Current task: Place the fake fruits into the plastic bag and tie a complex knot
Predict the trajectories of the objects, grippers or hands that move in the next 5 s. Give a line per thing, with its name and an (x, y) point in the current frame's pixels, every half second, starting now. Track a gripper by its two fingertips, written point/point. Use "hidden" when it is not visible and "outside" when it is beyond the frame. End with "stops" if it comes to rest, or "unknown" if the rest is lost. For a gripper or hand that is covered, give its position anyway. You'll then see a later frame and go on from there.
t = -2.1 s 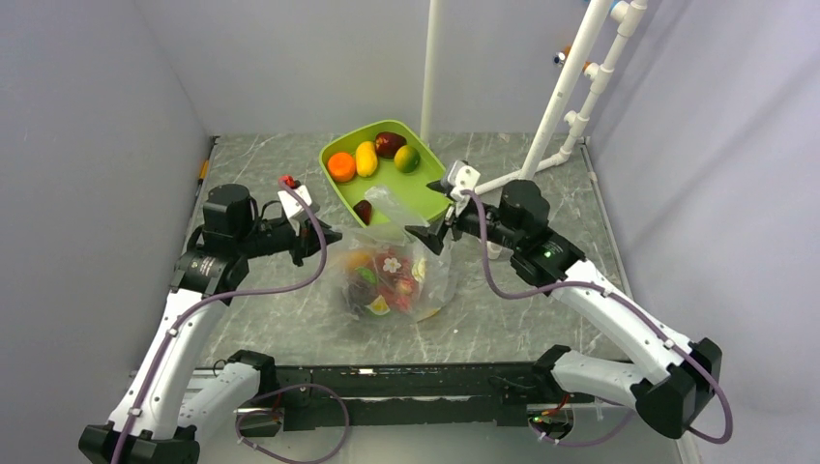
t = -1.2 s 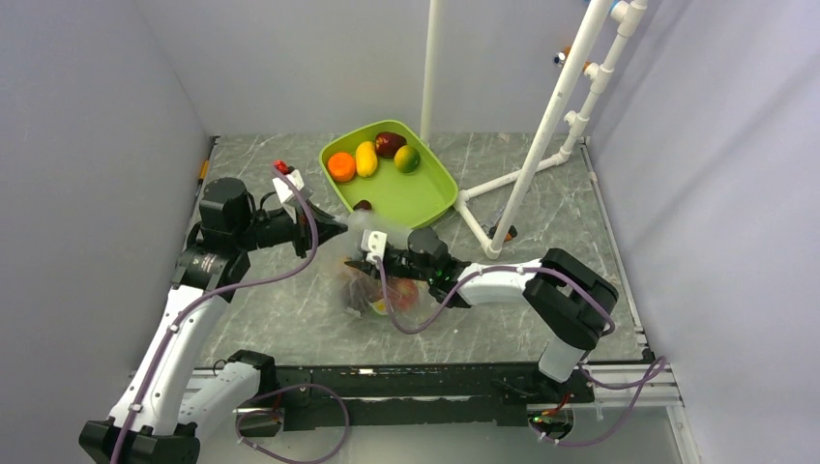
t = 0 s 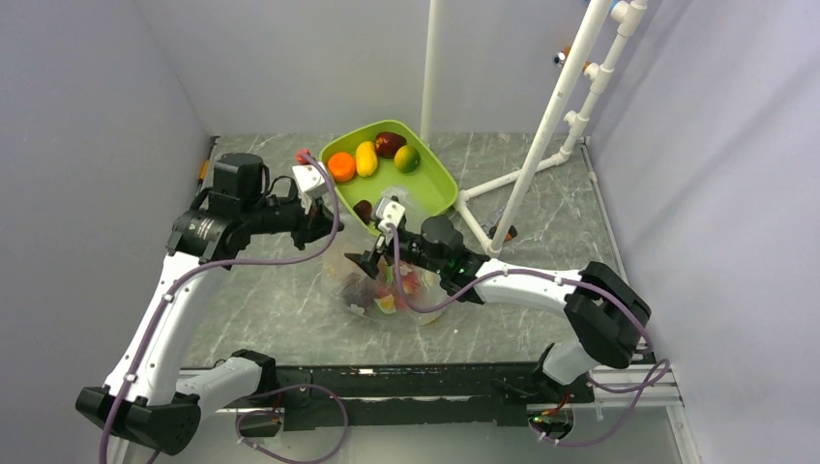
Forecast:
robot's left gripper: (344, 226)/(344, 226) (347, 208)/(347, 208) (349, 220)/(349, 220) (342, 214)/(342, 214) (308, 234)/(308, 234) (321, 263)/(321, 263) (309, 253)/(311, 253) (288, 236)/(316, 236) (319, 185)/(336, 213) (359, 211)/(359, 211) (361, 210)/(361, 210)
robot's right gripper: (344, 255)/(363, 219) (324, 247)/(348, 211) (306, 242)/(336, 212) (342, 247)/(345, 244) (354, 255)/(354, 255) (357, 266)/(357, 265) (349, 271)/(360, 250) (351, 301)/(355, 260) (395, 255)/(410, 214) (386, 243)/(409, 209) (382, 228)/(405, 207)

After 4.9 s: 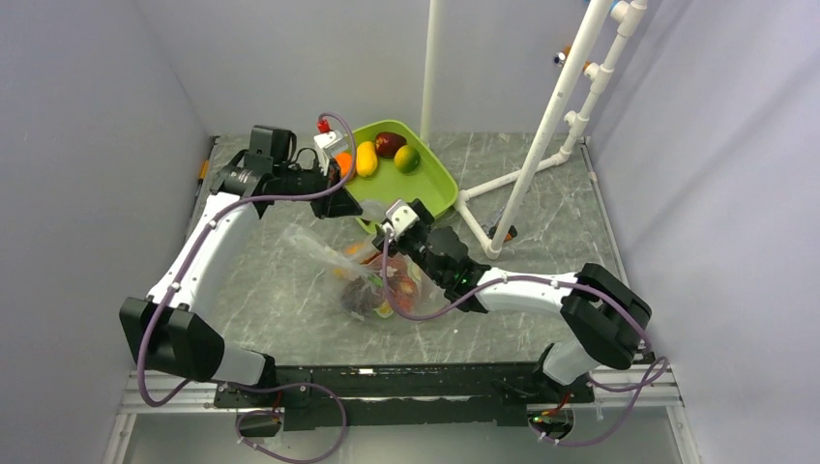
robot's left gripper: (362, 211)/(362, 211) (348, 203)/(348, 203) (395, 194)/(395, 194) (401, 209)/(401, 209) (394, 217)/(394, 217) (392, 218)/(392, 218) (313, 181)/(327, 214) (312, 241)/(321, 255) (322, 234)/(345, 240) (333, 234)/(360, 232) (350, 232)/(350, 232)
robot's right gripper: (376, 224)/(399, 202) (396, 244)/(398, 242) (388, 257)/(388, 257) (395, 278)/(403, 251) (403, 272)/(417, 234) (396, 257)/(401, 237) (397, 246)/(397, 245) stops

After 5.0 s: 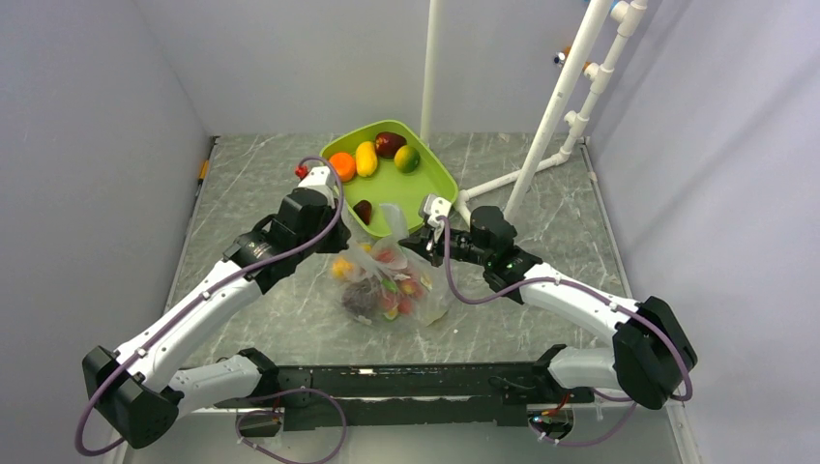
robot's left gripper: (349, 232)/(349, 232) (370, 265)/(370, 265) (381, 267)/(381, 267) (385, 264)/(385, 264) (391, 256)/(391, 256) (396, 251)/(396, 251) (388, 243)/(386, 257) (393, 243)/(393, 245) (406, 251)/(406, 251) (369, 185)/(371, 219) (387, 197)/(378, 227)
robot's right gripper: (399, 241)/(400, 241) (395, 241)/(396, 240) (406, 261)/(413, 232) (408, 259)/(411, 246) (401, 267)/(402, 245) (397, 266)/(397, 247) (396, 255)/(396, 255) (397, 256)/(397, 254) (396, 260)/(396, 254) (396, 257)/(396, 256) (395, 265)/(395, 264)

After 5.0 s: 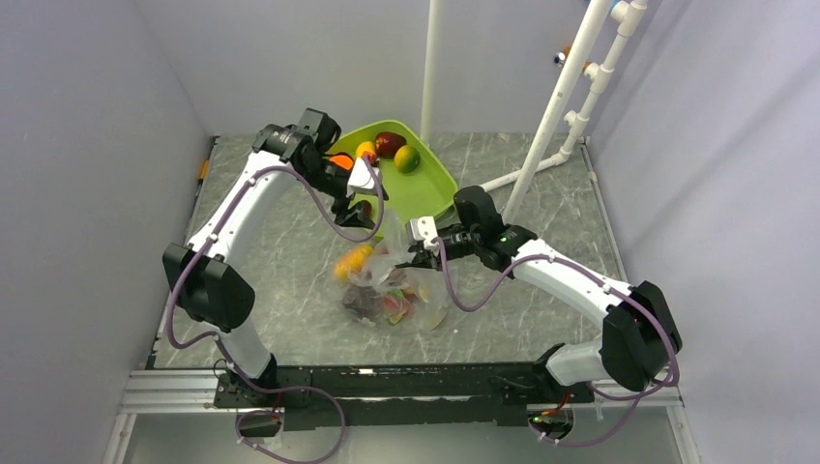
robot's left gripper: (389, 200)/(379, 228) (392, 213)/(384, 233) (389, 219)/(389, 219) (381, 242)/(381, 242) (397, 279)/(397, 279) (383, 249)/(383, 249) (367, 261)/(367, 261) (391, 270)/(391, 270) (393, 262)/(393, 262) (392, 264)/(392, 264) (386, 268)/(386, 268)
robot's right gripper: (396, 265)/(396, 264) (397, 267)/(396, 266) (397, 266)/(396, 264) (396, 254)/(396, 253) (398, 248)/(398, 248) (379, 261)/(380, 261) (381, 251)/(381, 251) (385, 267)/(386, 267) (396, 271)/(407, 241) (417, 233)/(422, 227) (386, 278)/(392, 262)

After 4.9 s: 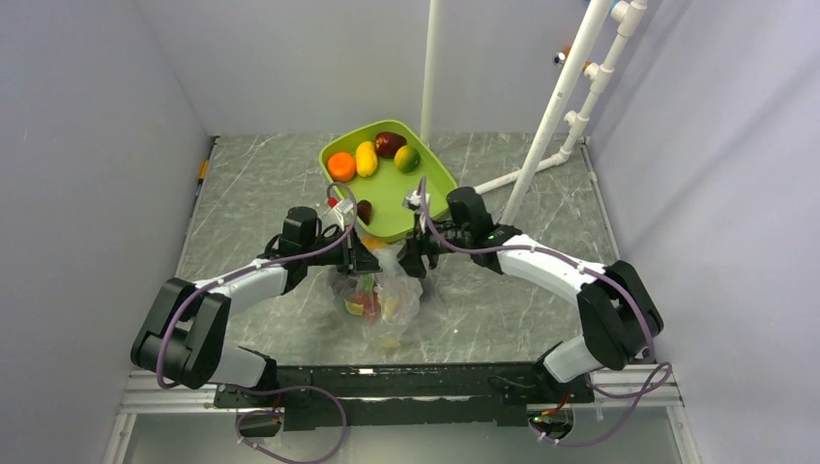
clear plastic bag with fake fruits: (382, 292) (379, 295) (370, 301) stops
robot's left gripper: (386, 269)/(386, 269) (393, 264)/(393, 264) (387, 267)/(387, 267) (387, 269)/(387, 269) (388, 276)/(388, 276) (388, 277)/(388, 277) (389, 276)/(389, 276) (389, 276)/(389, 276) (380, 272)/(382, 274) (336, 256)/(341, 277) (362, 277)/(369, 300)
robot's right gripper: (390, 272)/(396, 257) (361, 275)/(368, 257) (380, 264)/(386, 245) (387, 274)/(394, 259) (361, 281)/(366, 266) (391, 270)/(395, 254) (385, 276)/(387, 265) stops

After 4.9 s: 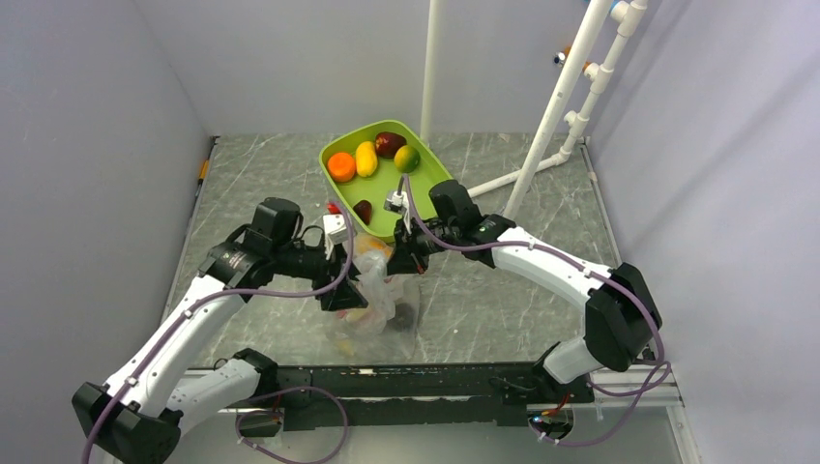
clear plastic bag with fake fruits: (368, 300) (369, 296) (374, 297) (372, 298) (372, 299) (372, 298) (385, 299) (393, 300) (391, 291) stops
robot's left gripper: (362, 278)/(367, 302) (357, 271)/(358, 271) (341, 269)/(341, 269) (335, 278)/(335, 278) (339, 277)/(339, 277) (339, 278)/(339, 278) (331, 268)/(331, 268) (316, 260)/(316, 260) (318, 254)/(318, 254) (301, 234)/(318, 266) (330, 238)/(330, 266)
robot's right gripper: (384, 271)/(384, 271) (385, 271)/(385, 270) (409, 261)/(410, 261) (432, 276)/(433, 273) (406, 273)/(408, 250) (402, 277)/(402, 276) (418, 270)/(418, 269) (453, 278)/(453, 277) (457, 271)/(457, 271) (457, 290)/(464, 254) (440, 293)/(438, 255)

